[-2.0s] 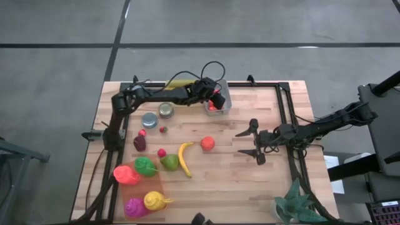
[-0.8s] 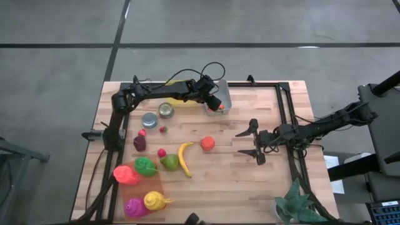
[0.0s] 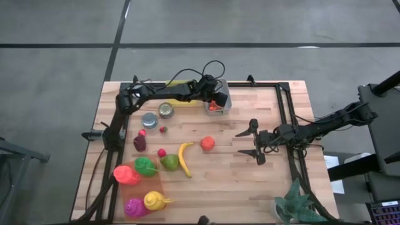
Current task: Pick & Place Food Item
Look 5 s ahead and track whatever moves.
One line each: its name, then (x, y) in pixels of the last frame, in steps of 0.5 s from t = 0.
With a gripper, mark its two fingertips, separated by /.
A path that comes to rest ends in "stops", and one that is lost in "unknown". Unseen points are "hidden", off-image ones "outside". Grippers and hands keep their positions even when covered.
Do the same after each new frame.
robot's left gripper: (219, 97)/(224, 99) (222, 102)/(227, 104) (219, 103)/(224, 106) (218, 103)/(224, 106) (217, 101)/(227, 106) (198, 110)/(208, 118) (179, 120)/(191, 126) (168, 126)/(180, 131) (164, 129)/(172, 133) (167, 127)/(173, 132) (165, 124)/(171, 129)

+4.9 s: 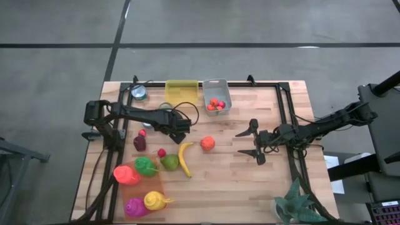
robot's left gripper: (166, 125)/(172, 131) (162, 123)/(168, 128) (161, 123)/(168, 128) (162, 124)/(169, 128) (164, 125)/(168, 128) (165, 125)/(168, 128) (166, 126)/(167, 127) (166, 127)/(166, 127) (172, 124)/(172, 124) (189, 115)/(189, 115) (207, 102)/(207, 102)

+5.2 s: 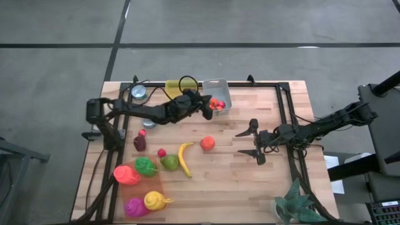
robot's left gripper: (212, 96)/(212, 96) (218, 97)/(218, 97) (217, 101)/(217, 101) (216, 101)/(218, 103) (209, 105)/(214, 110) (204, 119)/(208, 126) (205, 130)/(211, 144) (207, 136)/(212, 150) stops

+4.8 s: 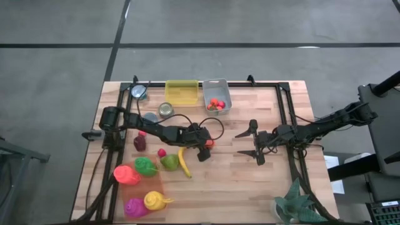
large orange: (208, 143) (208, 142) (209, 118) (208, 91) (209, 83) (210, 87) (211, 90) stops
robot's left gripper: (207, 137)/(211, 149) (208, 138)/(211, 147) (207, 115)/(213, 123) (205, 85)/(213, 90) (209, 80)/(217, 84) (207, 86)/(215, 90) (207, 91)/(215, 95) (209, 91)/(216, 95) (207, 90)/(218, 95) (199, 100)/(210, 107) (182, 116)/(194, 126)

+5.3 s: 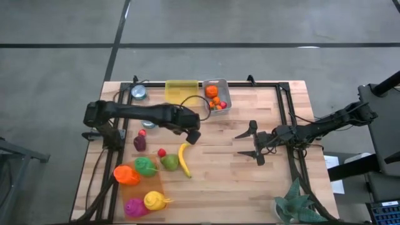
yellow banana: (182, 159) (182, 159) (182, 159) (182, 160) (186, 155) (197, 144) (214, 112) (220, 100) (223, 96) stops
robot's left gripper: (179, 126)/(192, 135) (180, 141)/(191, 150) (179, 146)/(188, 154) (182, 148)/(186, 151) (186, 147)/(187, 148) (198, 133)/(200, 134) (213, 101)/(214, 102) (219, 85)/(220, 87) (225, 84)/(226, 85) (222, 83)/(223, 84) (219, 87)/(221, 88)

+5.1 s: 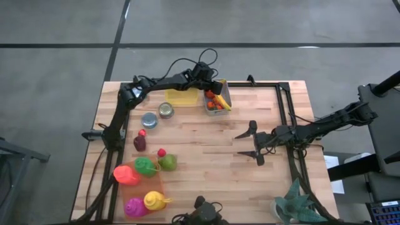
robot's left gripper: (219, 87)/(220, 88) (218, 87)/(221, 88) (218, 85)/(225, 87) (218, 83)/(225, 86) (214, 84)/(222, 87) (210, 92)/(218, 97) (192, 112)/(199, 121) (172, 135)/(180, 145) (171, 142)/(177, 153) (171, 153)/(177, 165) (169, 158)/(173, 170)

